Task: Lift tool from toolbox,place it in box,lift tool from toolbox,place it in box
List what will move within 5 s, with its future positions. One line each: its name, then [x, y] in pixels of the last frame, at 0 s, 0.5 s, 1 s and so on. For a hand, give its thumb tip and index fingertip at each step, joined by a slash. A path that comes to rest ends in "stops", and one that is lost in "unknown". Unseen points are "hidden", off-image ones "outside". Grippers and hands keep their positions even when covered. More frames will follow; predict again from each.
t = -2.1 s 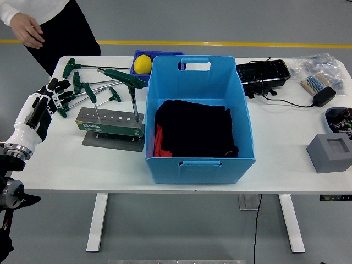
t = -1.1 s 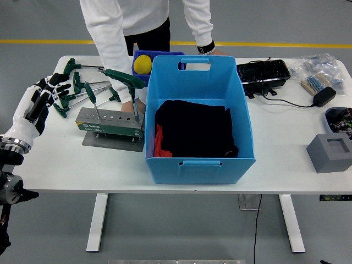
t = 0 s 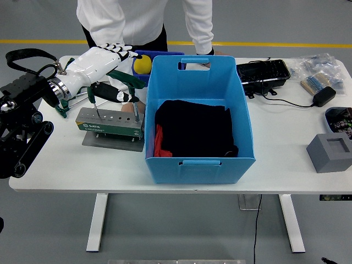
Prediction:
large green T-handle hex key: [129, 95] [129, 95] [129, 95] [129, 95] [129, 95] [129, 95] [130, 93] [132, 91] [134, 79] [137, 56] [154, 46]
left robot hand: [139, 100]/[141, 57] [140, 101]/[146, 60] [141, 102]/[139, 76] [142, 100]/[133, 78] [142, 99]/[131, 79] [143, 97]/[130, 77] [147, 92]/[129, 73] [151, 85]/[131, 70] [150, 71]/[133, 56] [154, 46]/[136, 28] [172, 34]/[154, 14]
right robot hand: [322, 259]/[338, 263] [322, 261]/[338, 263] [322, 259]/[338, 263] [322, 255]/[338, 263] [322, 253]/[336, 262] [322, 252]/[329, 262] [322, 252]/[330, 263] [323, 256]/[339, 263] stops

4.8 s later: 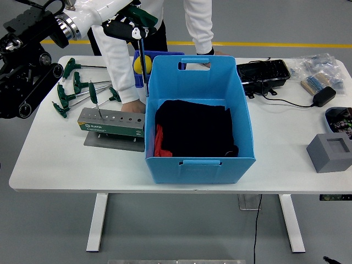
large green T-handle hex key: [140, 42] [176, 53] [204, 107] [202, 125] [198, 122] stops
left robot hand: [156, 30]/[139, 11] [195, 40]/[178, 18] [223, 96]/[213, 74] [217, 123]/[209, 103] [230, 106]/[229, 83] [207, 85]/[207, 58] [149, 63]/[138, 42] [122, 82]/[112, 65] [118, 113]/[113, 94] [110, 120]/[104, 103] [104, 125]/[97, 108]
human hand on the left: [146, 111]/[137, 121] [146, 108]/[137, 118] outside outside outside [124, 109]/[116, 117] stops

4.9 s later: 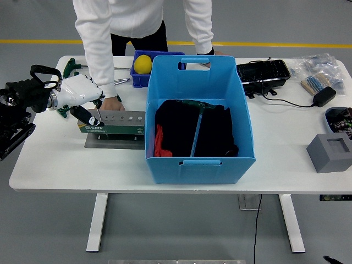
small green T-handle hex key: [95, 102] [95, 102] [92, 102] [93, 101] [96, 97] [101, 83] [126, 67] [165, 80] [185, 109] [194, 113] [195, 130]
left robot hand: [104, 125]/[98, 108] [106, 124]/[93, 109] [107, 124]/[91, 109] [108, 122]/[91, 106] [110, 115]/[93, 99] [116, 96]/[97, 80] [144, 78]/[121, 61] [182, 89]/[159, 72] [191, 121]/[178, 104] [190, 127]/[193, 103] [187, 127]/[191, 103]
right robot hand: [324, 257]/[340, 263] [324, 256]/[340, 263] [324, 255]/[340, 263] [324, 255]/[340, 263] [325, 256]/[340, 263] [324, 257]/[340, 263] [324, 257]/[340, 263] [324, 255]/[337, 263] [324, 252]/[331, 263] [325, 253]/[337, 263] [325, 255]/[340, 263]
human hand on the left: [124, 109]/[116, 117] [124, 109]/[116, 117] [118, 110]/[111, 115] [111, 96]/[103, 100] [87, 60]/[80, 61] [59, 26]/[53, 23] outside outside outside outside outside
human hand on the right: [208, 67]/[229, 58] [208, 67]/[229, 58] [208, 67]/[229, 58] [208, 66]/[229, 58] [203, 59]/[217, 56] [180, 47]/[185, 52] [130, 38]/[135, 41] [54, 32]/[58, 36] outside outside outside

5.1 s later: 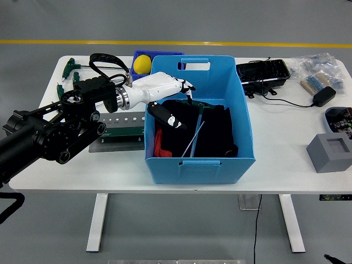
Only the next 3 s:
left robot hand: [186, 128]/[190, 103] [158, 86]/[150, 65] [107, 88]/[110, 83] [76, 91]/[85, 95] [76, 92]/[86, 95] [74, 91]/[88, 93] [66, 89]/[82, 89]

